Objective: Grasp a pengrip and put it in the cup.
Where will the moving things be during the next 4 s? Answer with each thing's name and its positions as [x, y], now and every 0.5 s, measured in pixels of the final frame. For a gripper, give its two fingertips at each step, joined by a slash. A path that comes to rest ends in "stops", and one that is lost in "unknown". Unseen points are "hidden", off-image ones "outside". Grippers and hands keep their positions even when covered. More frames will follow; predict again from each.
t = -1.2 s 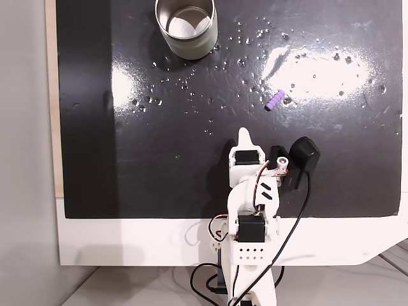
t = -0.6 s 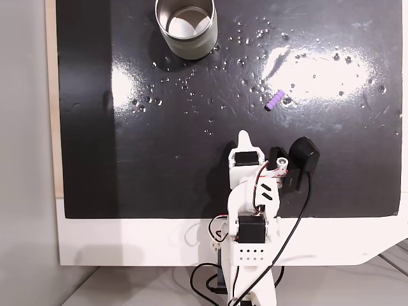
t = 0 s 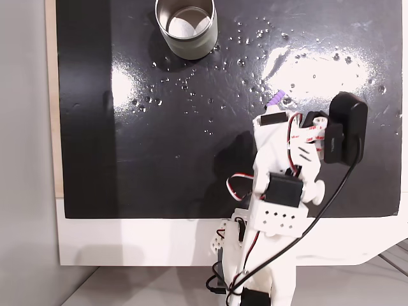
gripper: [276, 116]/[276, 116] [285, 103]/[282, 95] [287, 115]/[280, 102] [285, 108]/[278, 95] [282, 107]/[282, 106] [288, 67]/[288, 66] [239, 9]/[238, 9] outside [185, 2]/outside

